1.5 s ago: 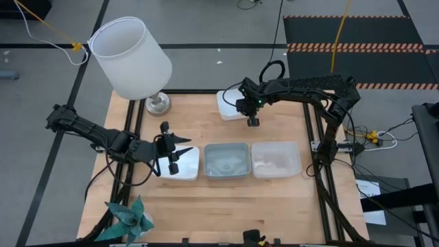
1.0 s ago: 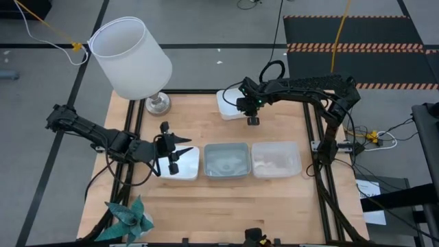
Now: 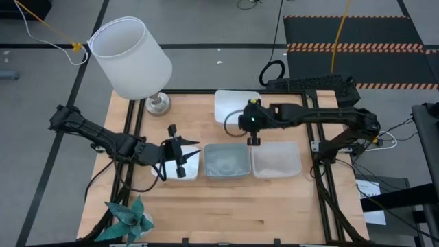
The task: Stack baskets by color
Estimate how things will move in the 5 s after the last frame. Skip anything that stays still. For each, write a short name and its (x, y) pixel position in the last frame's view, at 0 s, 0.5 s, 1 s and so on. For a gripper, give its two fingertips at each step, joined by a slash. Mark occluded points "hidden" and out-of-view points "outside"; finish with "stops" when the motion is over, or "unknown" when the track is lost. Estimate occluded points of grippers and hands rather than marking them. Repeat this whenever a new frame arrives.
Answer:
white plastic basket: (237, 108) (237, 125) (236, 143) (236, 151) (235, 152) (235, 151) (236, 151) (236, 151) (233, 152) (206, 165) (183, 164)
robot's left gripper: (200, 143)/(201, 150) (223, 151)/(225, 165) (234, 166)/(234, 176) (233, 169)/(233, 179) (230, 164)/(230, 173) (232, 163)/(232, 169) (234, 164)/(234, 169) (234, 165)/(234, 166) (228, 170)/(228, 170) (202, 184)/(202, 184) (180, 185)/(180, 185)
robot's right gripper: (241, 124)/(241, 123) (240, 151)/(240, 151) (244, 161)/(244, 161) (242, 169)/(242, 169) (241, 169)/(241, 169) (242, 167)/(242, 167) (242, 167)/(242, 167) (242, 167)/(242, 167) (245, 185)/(243, 173) (274, 207)/(269, 193) (277, 208)/(272, 194)

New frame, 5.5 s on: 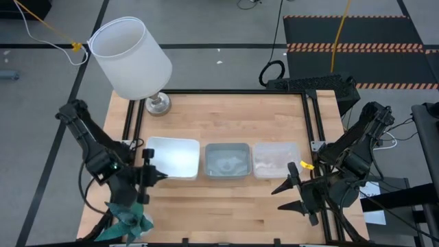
robot's left gripper: (168, 177)/(168, 177) (167, 177)/(166, 177) (168, 173)/(168, 174) (170, 173)/(170, 174) (170, 174)/(170, 175) (171, 171)/(171, 175) (176, 168)/(176, 176) (187, 151)/(188, 157) (191, 143)/(192, 147) (191, 140)/(191, 142) (194, 139)/(194, 140)
robot's right gripper: (277, 208)/(272, 194) (277, 208)/(272, 194) (277, 208)/(272, 194) (277, 208)/(272, 194) (277, 208)/(272, 194) (277, 208)/(272, 194) (275, 203)/(271, 190) (270, 193)/(269, 187) (270, 164)/(270, 163) (272, 153)/(272, 153) (269, 149)/(269, 149)

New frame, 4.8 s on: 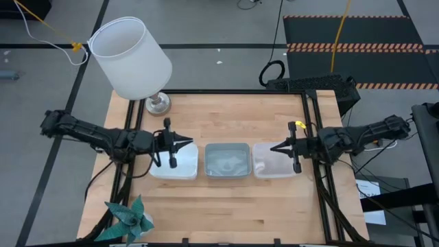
robot's right gripper: (270, 150)/(270, 150) (269, 147)/(269, 147) (269, 150)/(269, 150) (270, 141)/(270, 141) (270, 146)/(270, 146) (269, 147)/(269, 147) (270, 146)/(270, 146) (276, 144)/(276, 144) (279, 144)/(279, 144) (275, 146)/(275, 146) (274, 147)/(274, 147)

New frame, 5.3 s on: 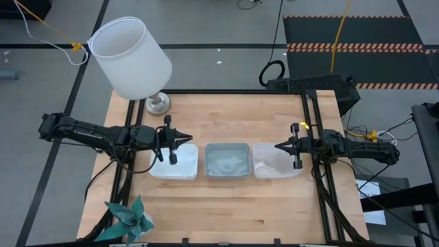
robot's left gripper: (193, 137)/(193, 138) (191, 136)/(191, 137) (191, 136)/(191, 137) (191, 136)/(191, 138) (185, 141)/(185, 142) (177, 143)/(177, 145) (176, 144)/(176, 146) (174, 148)/(174, 148) stops

